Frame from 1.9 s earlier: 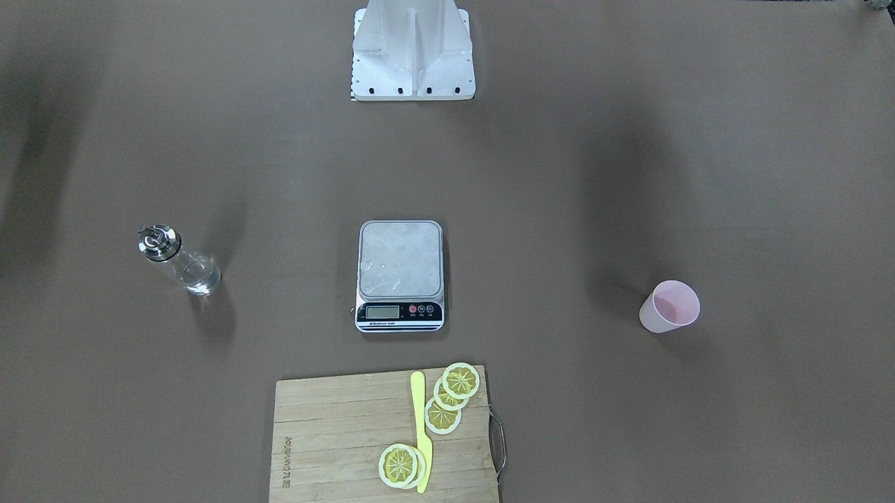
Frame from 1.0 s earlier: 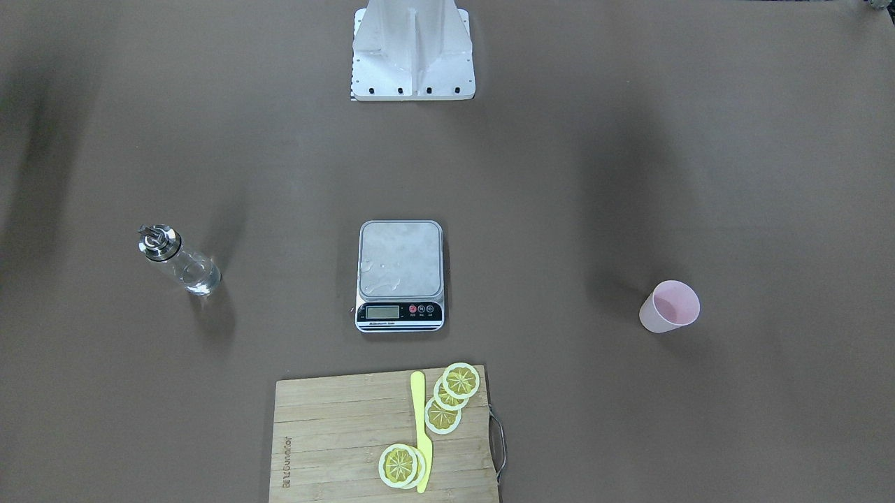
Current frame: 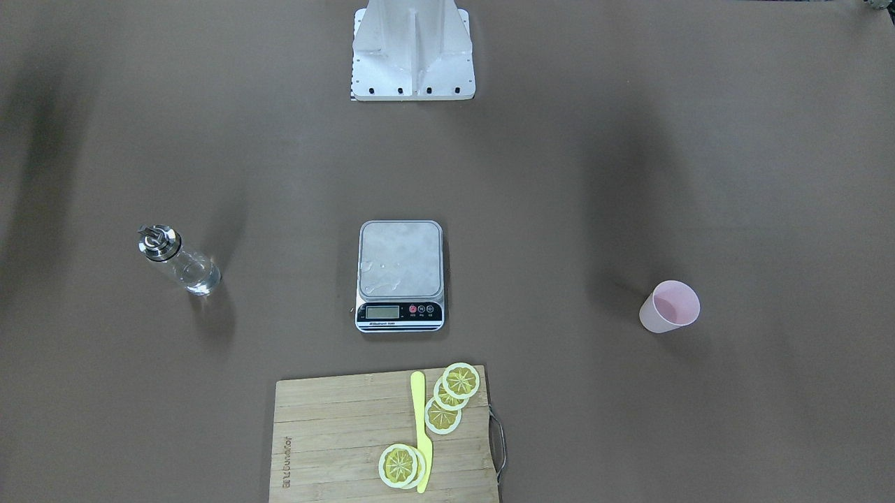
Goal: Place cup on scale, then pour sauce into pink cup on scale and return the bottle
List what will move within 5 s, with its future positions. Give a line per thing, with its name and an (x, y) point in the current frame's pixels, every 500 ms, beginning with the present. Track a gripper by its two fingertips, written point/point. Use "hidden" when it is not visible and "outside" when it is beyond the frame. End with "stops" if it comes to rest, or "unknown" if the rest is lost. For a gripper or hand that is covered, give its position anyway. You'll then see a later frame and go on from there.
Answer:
pink plastic cup: (670, 306) (670, 306) (670, 306) (670, 306) (670, 306) (670, 306) (670, 306) (661, 304) (620, 293) (519, 273) (401, 253)
robot's left gripper: outside outside outside outside/(847, 233) (797, 287)/(741, 273) (753, 314)/(702, 300) (713, 315)/(670, 303) (685, 311)/(683, 310) (655, 303)/(654, 302) (524, 260)/(522, 260) (420, 247)/(419, 247)

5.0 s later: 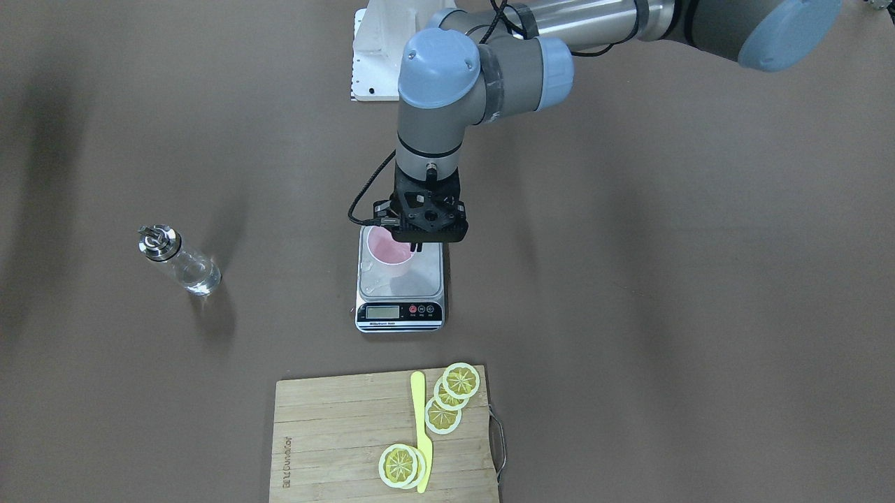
robot's left gripper: (417, 247)/(416, 247) (419, 251)/(418, 251) (424, 252)/(423, 252) (427, 253)/(421, 252) (446, 239)/(399, 236) (563, 241)/(504, 230) (774, 271)/(705, 256) outside outside outside outside
robot's right gripper: outside outside outside outside outside outside outside outside (16, 191)/outside (55, 195)/outside (100, 213)/(50, 253)

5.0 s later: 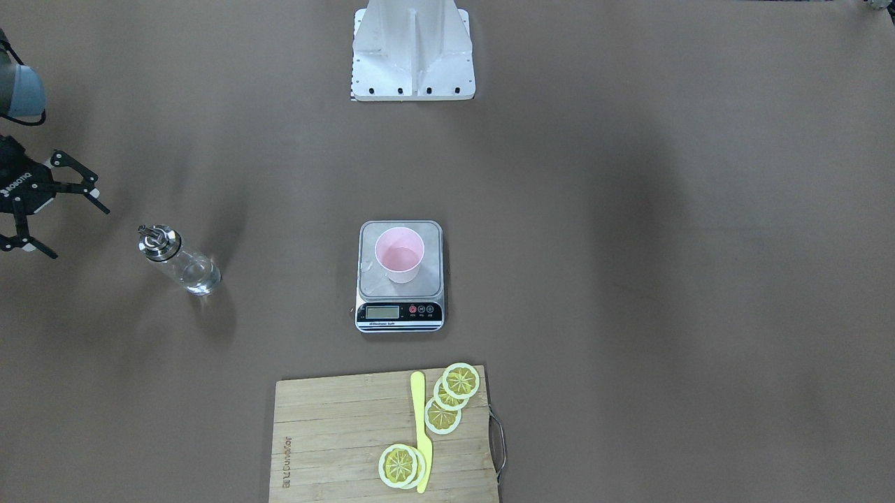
robot's right gripper: (106, 214)/(57, 254) (165, 226)/(121, 263) (183, 242)/(139, 279) (193, 247)/(149, 284) (205, 250)/(163, 287) (207, 251)/(165, 288) (212, 250)/(171, 287) (211, 257)/(181, 284) (203, 256)/(175, 284) (197, 261)/(169, 288) (211, 276)/(181, 304)

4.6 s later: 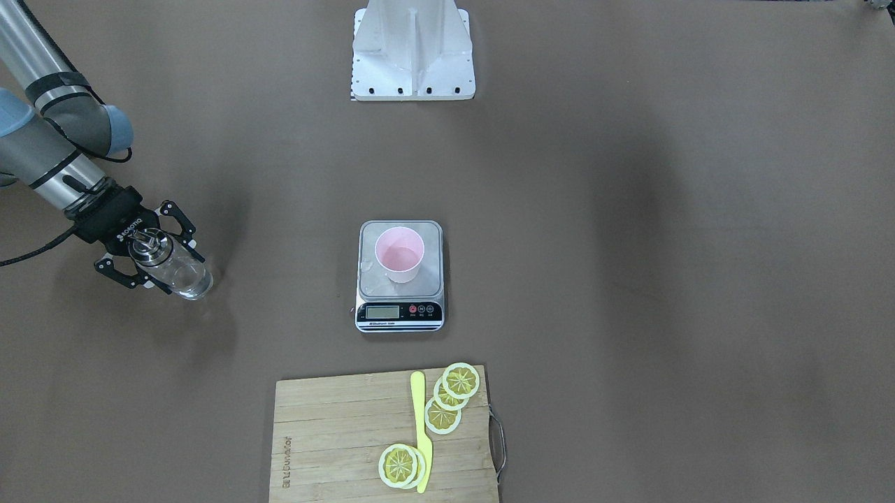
clear glass bottle with metal spout: (173, 265) (187, 274) (202, 280) (231, 270) (251, 261) (271, 252) (283, 245) (292, 238) (296, 233) (301, 228) (308, 232)
robot's right gripper: (199, 264)/(170, 291) (215, 280)/(185, 307) (227, 278)/(196, 306) (252, 268)/(222, 296) (263, 266)/(232, 290) (274, 255)/(246, 277) (282, 244)/(257, 264) (284, 229)/(260, 248) (273, 217)/(251, 235) (284, 222)/(265, 240) (294, 232)/(278, 251)

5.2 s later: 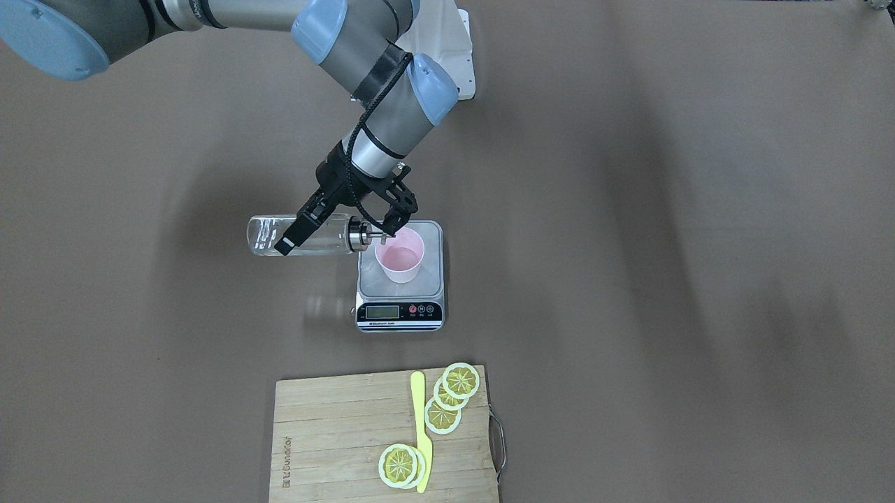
clear glass bottle with metal spout: (310, 235) (302, 228) (296, 223) (294, 220) (292, 218) (292, 214) (293, 211) (294, 207) (271, 215) (246, 224) (229, 225)
robot's right gripper: (294, 232)/(279, 251) (288, 223)/(274, 243) (277, 217)/(263, 236) (272, 213)/(259, 233) (272, 209)/(260, 229) (283, 214)/(270, 233) (289, 227)/(275, 245) (282, 208)/(260, 226) (274, 219)/(244, 241) (256, 225)/(224, 252) (243, 219)/(213, 248)

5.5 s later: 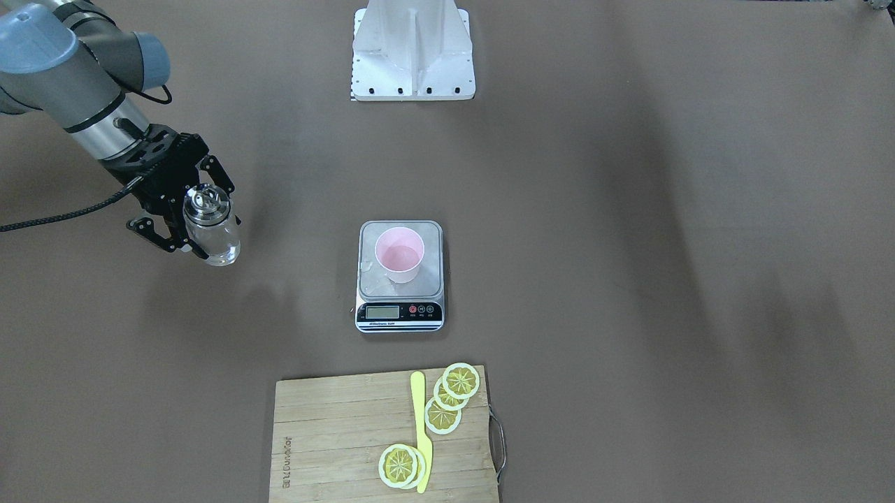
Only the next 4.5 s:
clear glass bottle with metal spout: (213, 226) (203, 240) (194, 253) (191, 256) (187, 259) stops
robot's right gripper: (234, 227)/(206, 257) (225, 248)/(199, 278) (219, 252)/(194, 282) (214, 255)/(189, 284) (211, 257)/(186, 287) (210, 260)/(185, 289) (208, 264)/(183, 293) (209, 264)/(184, 294) (212, 256)/(177, 296) (211, 254)/(175, 296)

